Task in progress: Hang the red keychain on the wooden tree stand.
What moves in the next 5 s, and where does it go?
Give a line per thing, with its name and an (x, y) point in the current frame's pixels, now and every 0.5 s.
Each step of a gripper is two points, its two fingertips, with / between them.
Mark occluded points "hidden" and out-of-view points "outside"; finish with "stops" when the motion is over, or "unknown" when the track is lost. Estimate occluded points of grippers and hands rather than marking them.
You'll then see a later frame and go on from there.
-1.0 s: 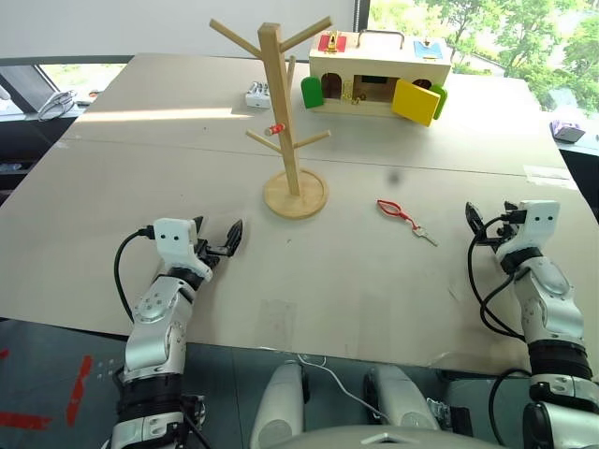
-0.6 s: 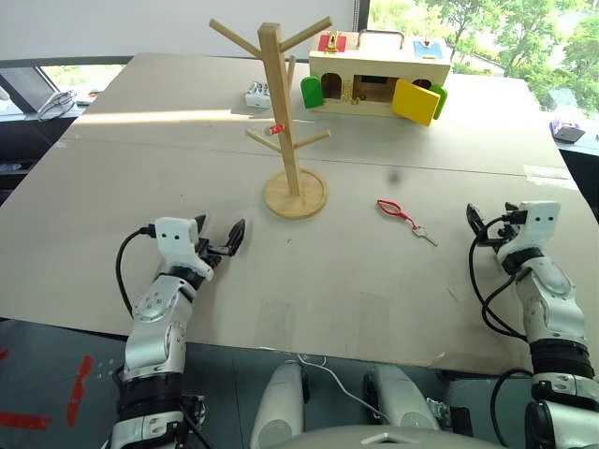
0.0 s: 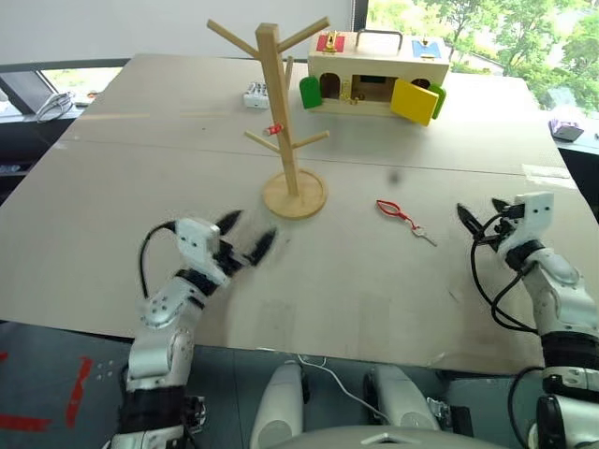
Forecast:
red keychain with key: (404, 220) (404, 220) (404, 220) (402, 208) (384, 172) (315, 115) (274, 148) (273, 148) (270, 140) (283, 134) (270, 131)
left gripper: (241, 210)/(276, 228) (312, 247)/(336, 285) (314, 251)/(340, 289) (307, 242)/(334, 278) (277, 207)/(313, 234) (183, 123)/(224, 152) (182, 151)/(215, 173) stops
right gripper: (458, 204)/(492, 198) (403, 232)/(424, 210) (386, 227)/(406, 208) (396, 206)/(400, 201) (387, 176)/(390, 170) (324, 117)/(327, 109) (285, 149)/(287, 140) (282, 148)/(284, 140) (277, 133)/(278, 123) (287, 138)/(289, 129) (278, 130)/(280, 121)

